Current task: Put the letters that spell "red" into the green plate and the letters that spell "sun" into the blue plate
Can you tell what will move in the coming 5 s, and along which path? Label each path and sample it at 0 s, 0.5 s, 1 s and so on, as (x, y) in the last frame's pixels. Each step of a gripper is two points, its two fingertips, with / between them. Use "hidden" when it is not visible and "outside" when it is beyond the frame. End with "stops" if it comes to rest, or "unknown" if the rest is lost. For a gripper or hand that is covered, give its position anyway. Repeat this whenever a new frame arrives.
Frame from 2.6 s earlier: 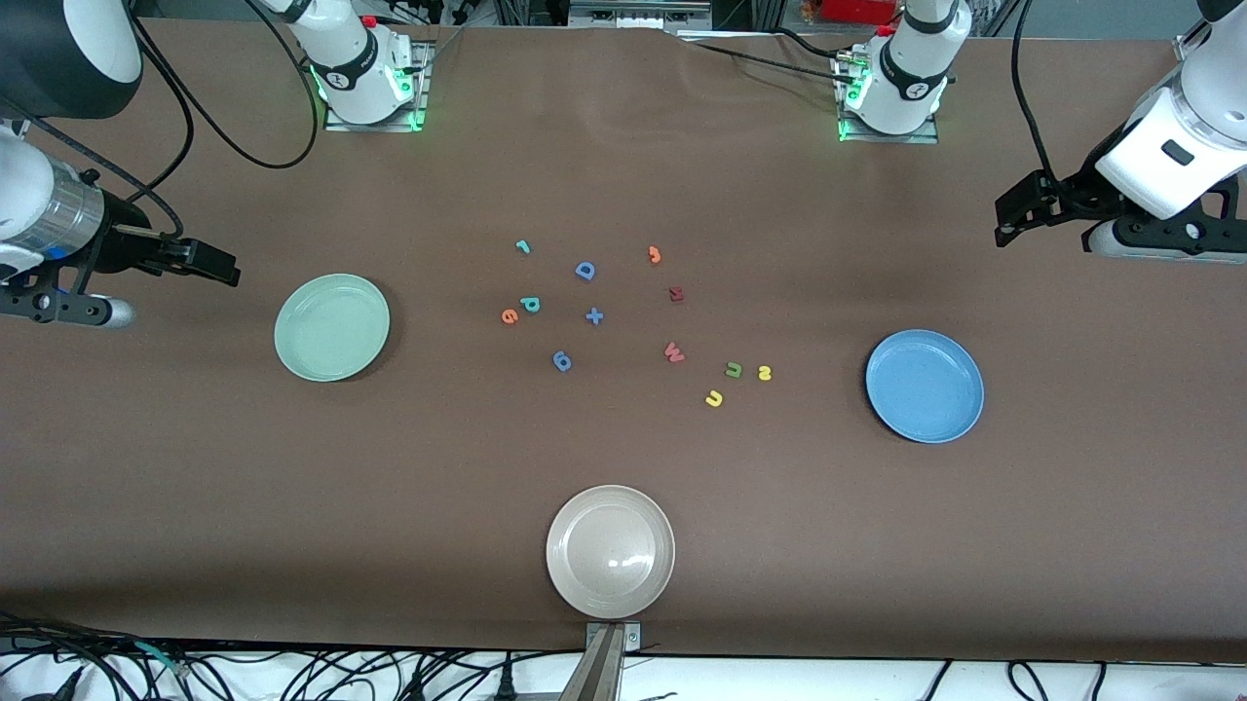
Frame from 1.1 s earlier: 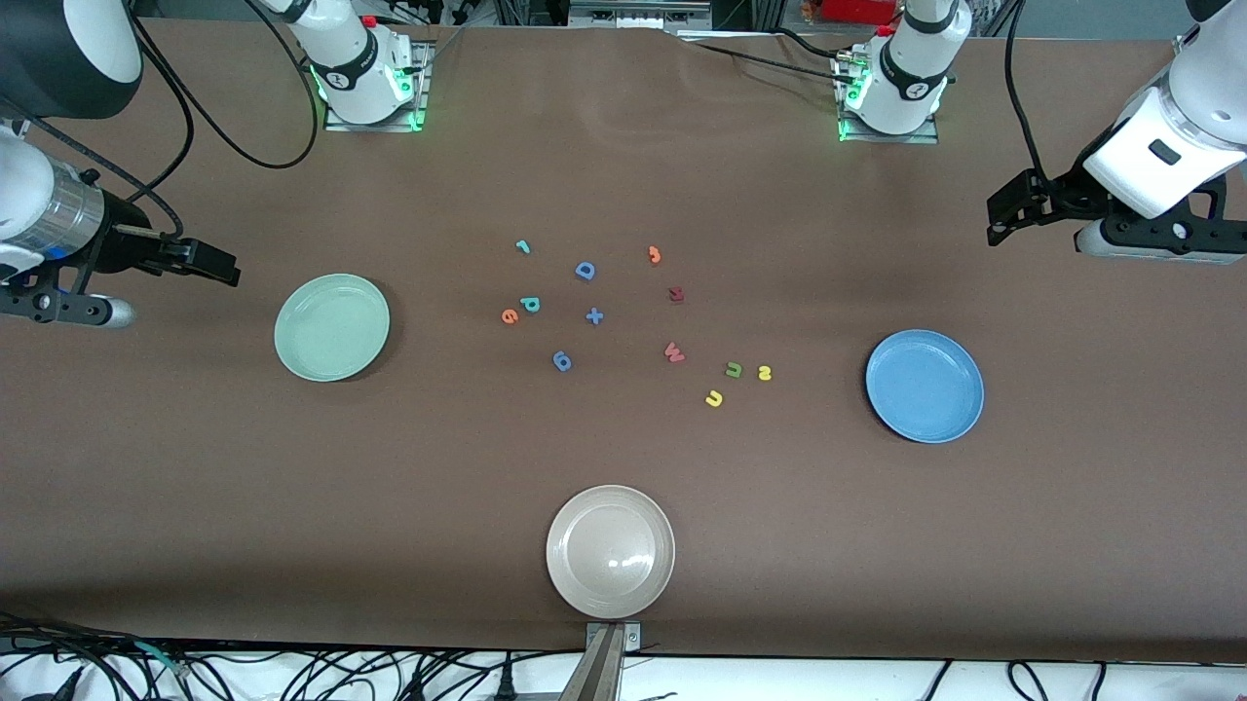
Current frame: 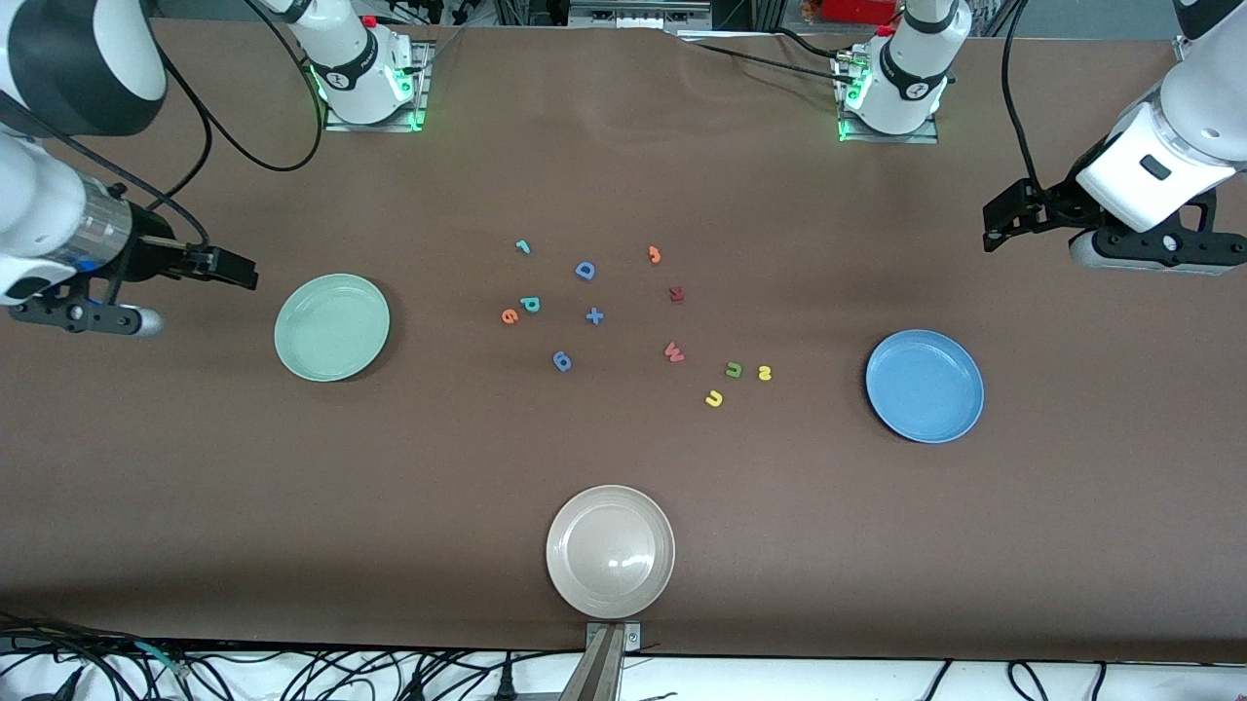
robot's left gripper: (988, 243)/(1066, 249) (952, 256)/(1026, 265) (850, 327)/(913, 340) (778, 384)/(832, 399) (718, 392)/(768, 405) (697, 391)/(745, 403) (703, 396)/(736, 404) (709, 399)/(725, 403) (755, 418)/(771, 421) (843, 428)/(859, 435) (913, 404)/(927, 410)
robot's right gripper: (185, 274)/(253, 283) (242, 275)/(307, 287) (283, 276)/(347, 289) (370, 273)/(426, 302) (440, 295)/(482, 329) (480, 290)/(515, 324) (487, 293)/(520, 327) (491, 295)/(522, 328) (504, 307)/(517, 322) (504, 309)/(515, 321) (436, 299)/(450, 310)

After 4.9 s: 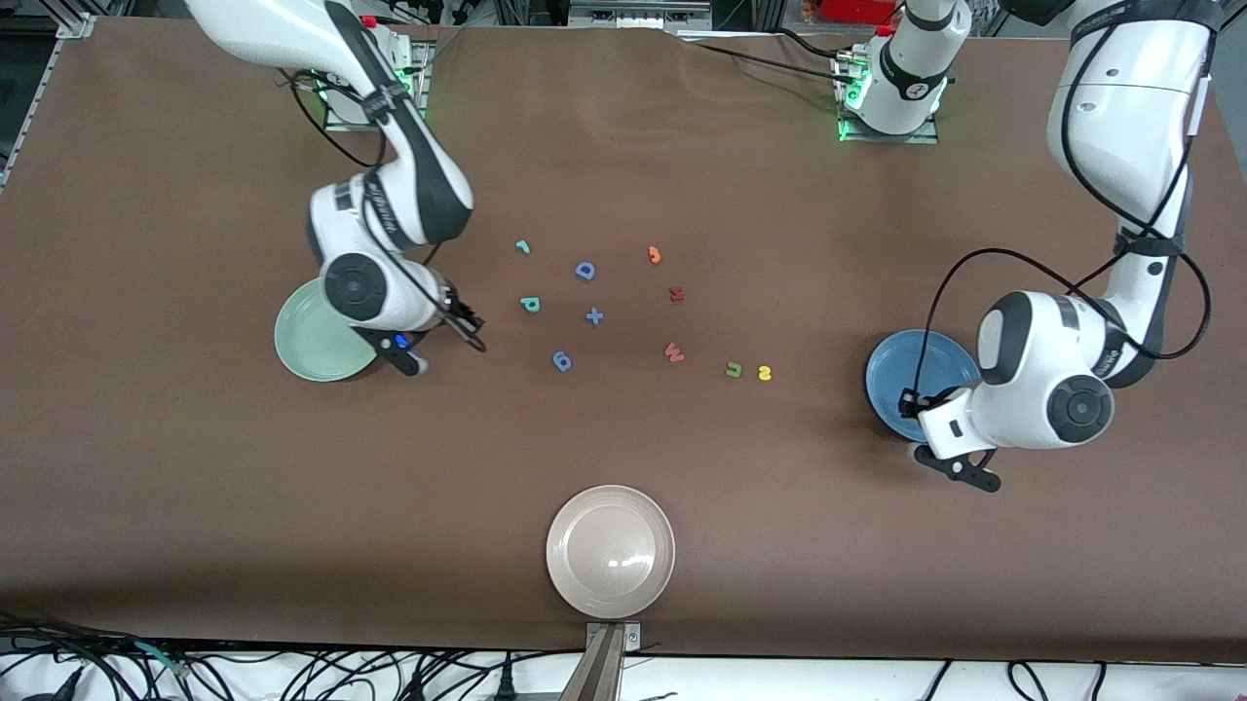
yellow letter s: (764, 372) (764, 372) (764, 372) (764, 372) hidden hidden hidden hidden hidden hidden (882, 384)
robot's left gripper: (904, 411)/(918, 417) (912, 392)/(937, 402) (863, 378)/(913, 396) (757, 347)/(809, 351) (752, 363)/(803, 366) (750, 369)/(793, 370) (763, 370)/(777, 370) (775, 375)/(787, 375) (852, 380)/(865, 382) (899, 379)/(915, 383) (871, 369)/(920, 384)
robot's right gripper: (456, 301)/(469, 313) (350, 297)/(366, 304) (306, 306)/(322, 309) (311, 299)/(326, 301) (300, 300)/(333, 304) (294, 291)/(343, 302) (387, 270)/(436, 292) (466, 274)/(507, 304) (508, 281)/(543, 313) (512, 286)/(545, 318) (519, 290)/(545, 316)

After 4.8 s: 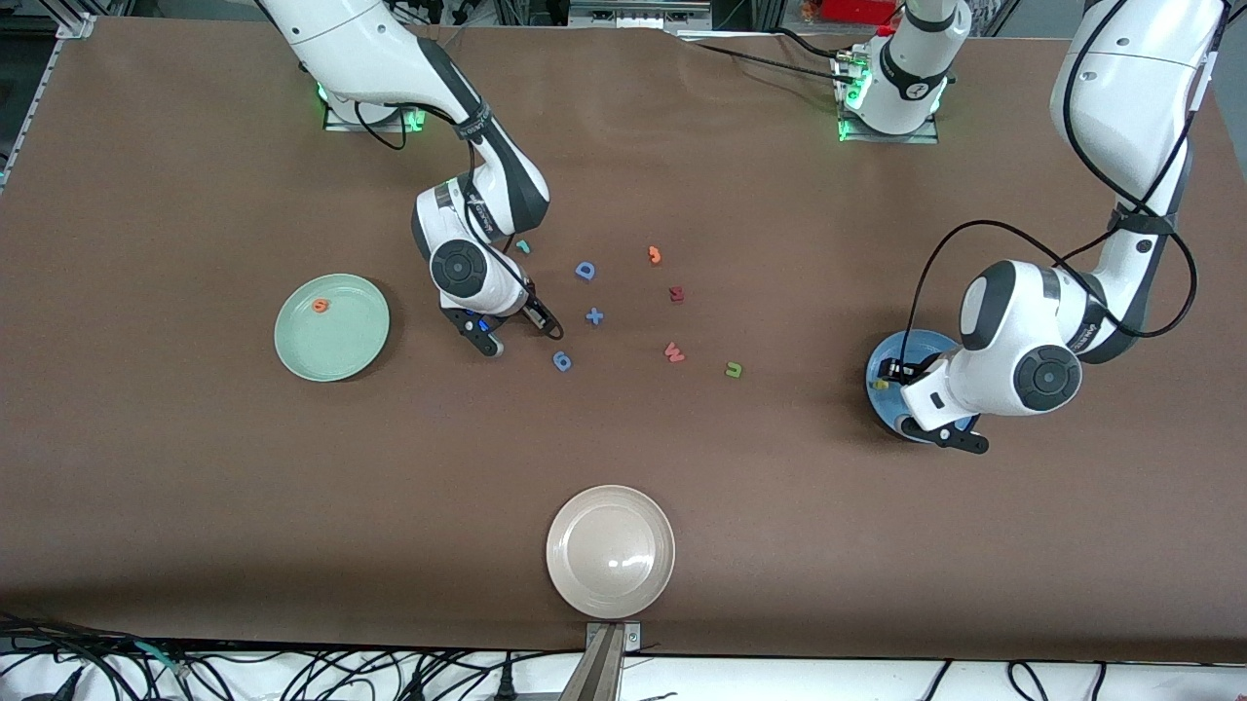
robot's left gripper: (887, 373)/(920, 382) (830, 362)/(880, 375) (734, 342)/(785, 349) (712, 355)/(762, 362) (714, 355)/(762, 362) (714, 359)/(748, 364) (716, 364)/(744, 368) (726, 368)/(740, 370) (769, 380)/(785, 382) (889, 382)/(904, 387) (917, 366)/(937, 374)
robot's right gripper: (517, 288)/(546, 317) (520, 291)/(545, 316) (524, 294)/(534, 304) (525, 295)/(530, 299) (526, 296)/(527, 297) (507, 322)/(509, 324) (485, 300)/(487, 301) (426, 253)/(445, 259) (400, 230)/(459, 233) (443, 217)/(498, 212) (471, 230)/(521, 224)

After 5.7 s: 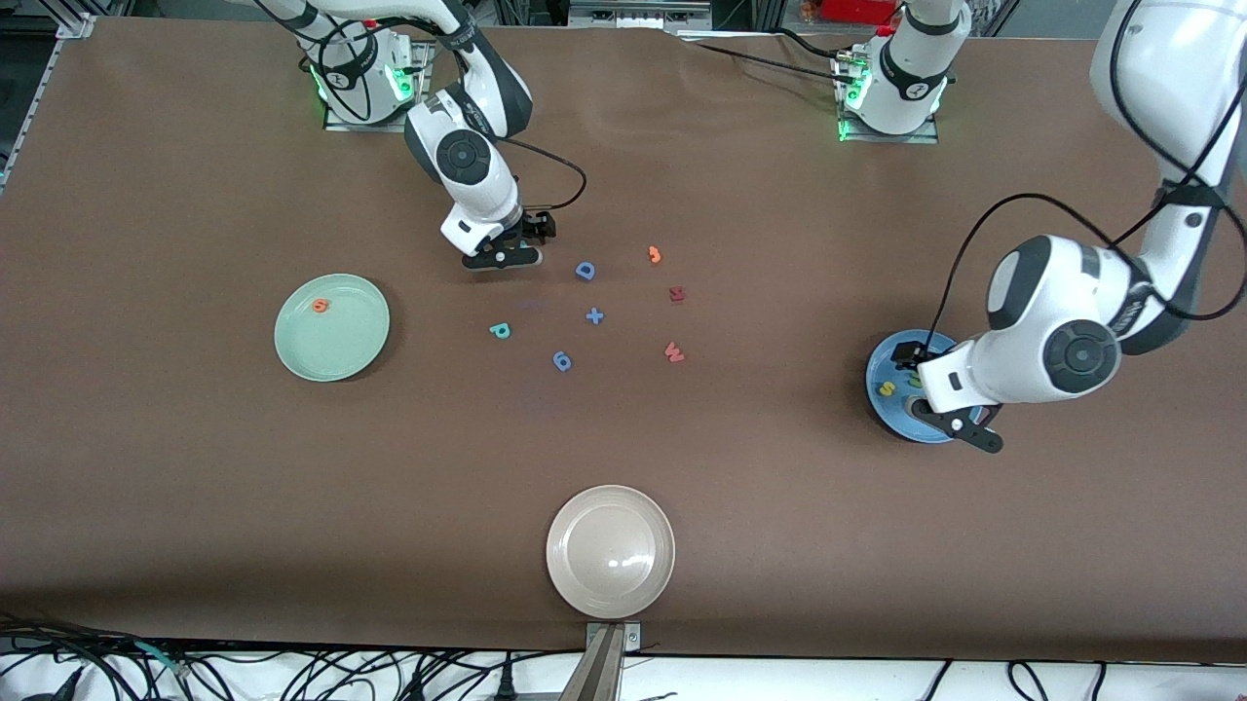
robot's left gripper: (902, 362)/(953, 387) (959, 337)/(1024, 366) (1015, 319)/(1094, 348) (1001, 313)/(1074, 335) (982, 268)/(1056, 280) (982, 259)/(1055, 270) (979, 254)/(1051, 266) stops
robot's right gripper: (497, 244)/(541, 240) (503, 243)/(539, 240) (508, 243)/(535, 241) (513, 252)/(539, 249) (524, 252)/(534, 251) (520, 256)/(529, 255) (436, 249)/(446, 249) (346, 269)/(357, 269) (337, 291)/(347, 291) (335, 297)/(347, 297) (314, 303)/(359, 302)

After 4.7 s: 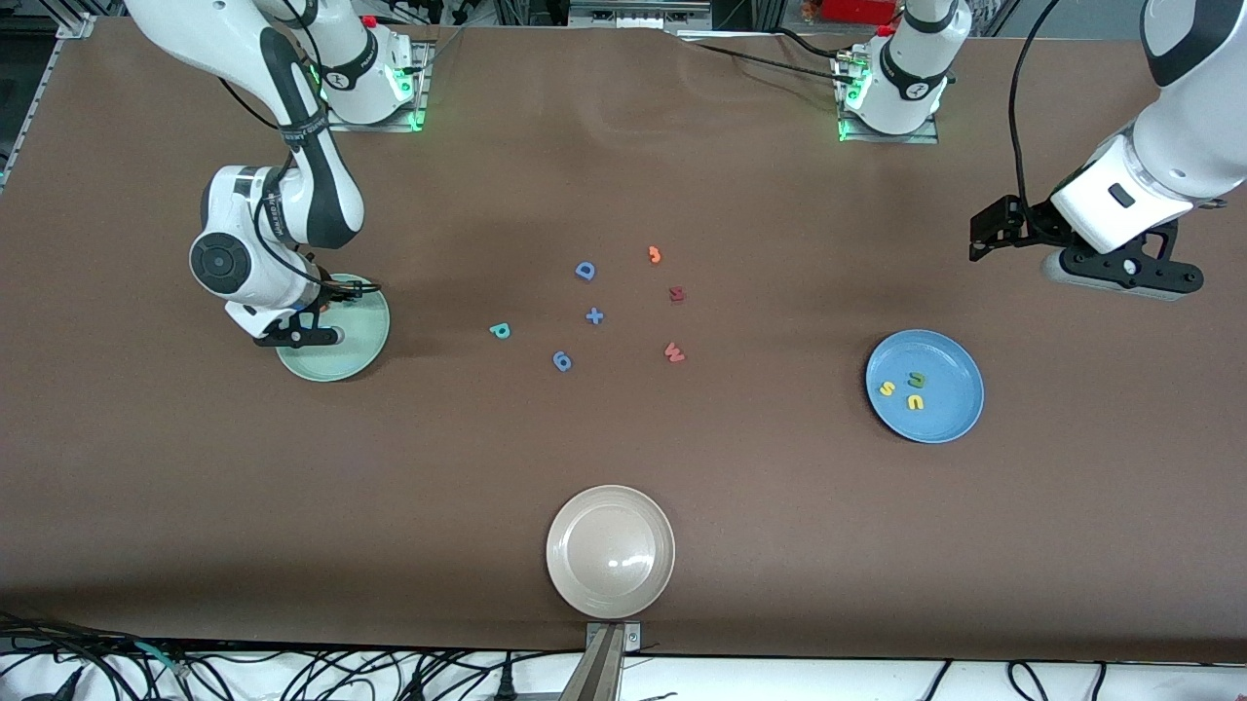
robot's right gripper: (329, 298)/(352, 298) (307, 297)/(356, 295) (271, 296)/(331, 291) (338, 289)/(400, 291) (428, 306)/(487, 307) (464, 329)/(517, 329) (476, 328)/(524, 327) (485, 328)/(526, 328) (485, 332)/(513, 334) stops

